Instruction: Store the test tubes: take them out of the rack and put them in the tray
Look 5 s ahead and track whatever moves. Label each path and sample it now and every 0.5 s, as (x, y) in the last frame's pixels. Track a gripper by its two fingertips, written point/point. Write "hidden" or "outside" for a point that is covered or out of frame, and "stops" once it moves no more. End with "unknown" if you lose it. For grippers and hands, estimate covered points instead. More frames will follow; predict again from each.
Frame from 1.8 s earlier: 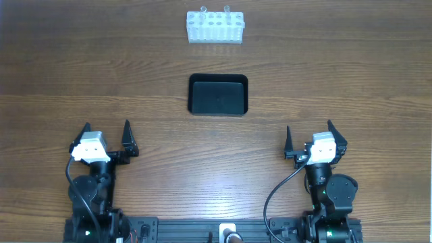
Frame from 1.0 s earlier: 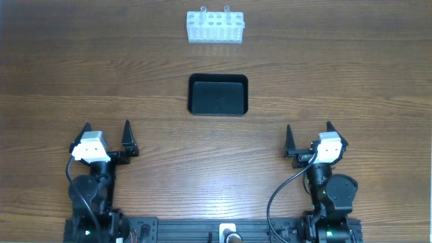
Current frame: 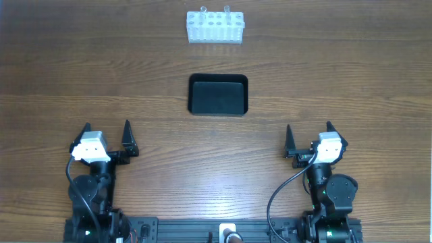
left gripper: (88, 123)/(127, 120) (88, 123)/(127, 120) (84, 74)/(127, 73) (100, 22)/(146, 24) (164, 12)/(201, 14) (186, 8)/(214, 8) (189, 13)/(215, 13) (190, 16)/(216, 18) (191, 17)/(216, 19) (194, 20)/(213, 21) (200, 20)/(207, 21)

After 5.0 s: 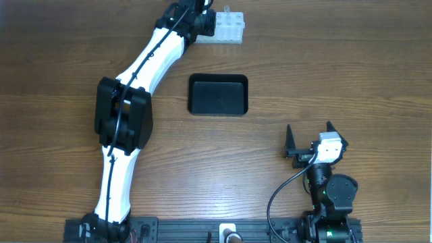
clear test tube: hidden hidden hidden hidden (197, 40) (196, 76) (199, 90) (201, 95) (202, 98) (207, 103) (214, 108)
left gripper: (200, 20)/(207, 21) (202, 20)/(206, 20) (201, 16)/(205, 17) (199, 15)/(203, 15) (195, 32)/(199, 33) (194, 65)/(198, 65) (196, 78)/(200, 78) (198, 84)/(202, 84) (200, 87)/(205, 87) (198, 70)/(208, 70) (195, 40)/(212, 41)

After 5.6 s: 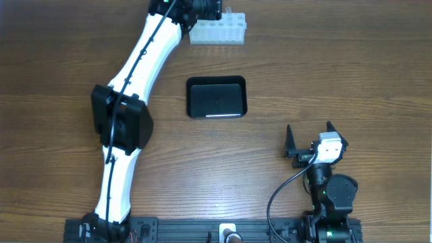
clear test tube: (205, 20) (205, 20) (205, 20) (205, 20) (205, 20) (203, 18) (198, 8) (192, 36) (193, 66) (196, 80) (200, 95)
left gripper: (191, 5)/(217, 6) (194, 9)/(217, 10) (199, 11)/(210, 12) (201, 12)/(208, 13) (202, 13)/(207, 14) (201, 11)/(206, 11) outside (187, 47)/(192, 47) (189, 55)/(194, 55) (192, 69)/(197, 69) (196, 82)/(200, 82)

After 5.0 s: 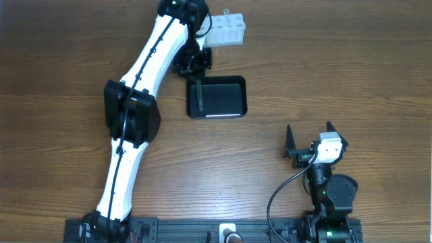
clear test tube: (200, 95) (202, 99) (204, 101) (208, 102) (212, 104) stops
left gripper: (196, 82)/(200, 82) (199, 86)/(204, 86) (201, 88)/(206, 88) (168, 49)/(190, 49) (135, 10)/(175, 10) (109, 44)/(153, 42) (82, 88)/(120, 87) (78, 109)/(114, 107) (89, 122)/(126, 117) (90, 122)/(128, 118) (90, 122)/(129, 119)

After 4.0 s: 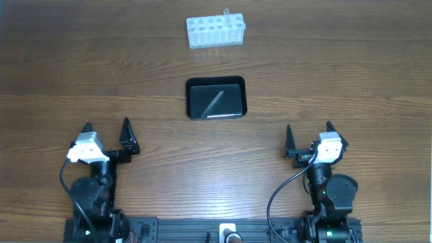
right gripper: (289, 124)/(329, 121) (289, 124)/(329, 121) (289, 124)/(329, 121) (289, 124)/(329, 121) (287, 119)/(327, 117) (279, 88)/(321, 86) (271, 57)/(315, 55) (259, 31)/(304, 28) (231, 25)/(274, 22) (209, 21)/(248, 19) (215, 22)/(240, 21)

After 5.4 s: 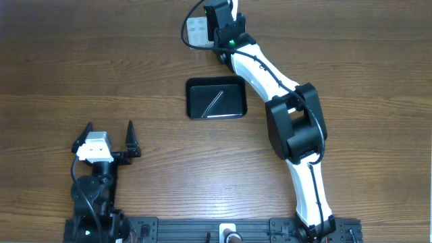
clear test tube: hidden hidden hidden hidden hidden (232, 95) (230, 103) (237, 101) (240, 98) (239, 97) (237, 101)
right gripper: (223, 23)/(232, 22) (224, 23)/(231, 23) (225, 23)/(230, 23) (227, 14)/(232, 14) (229, 42)/(234, 42) (229, 78)/(235, 78) (228, 92)/(233, 92) (235, 90)/(240, 90) stops

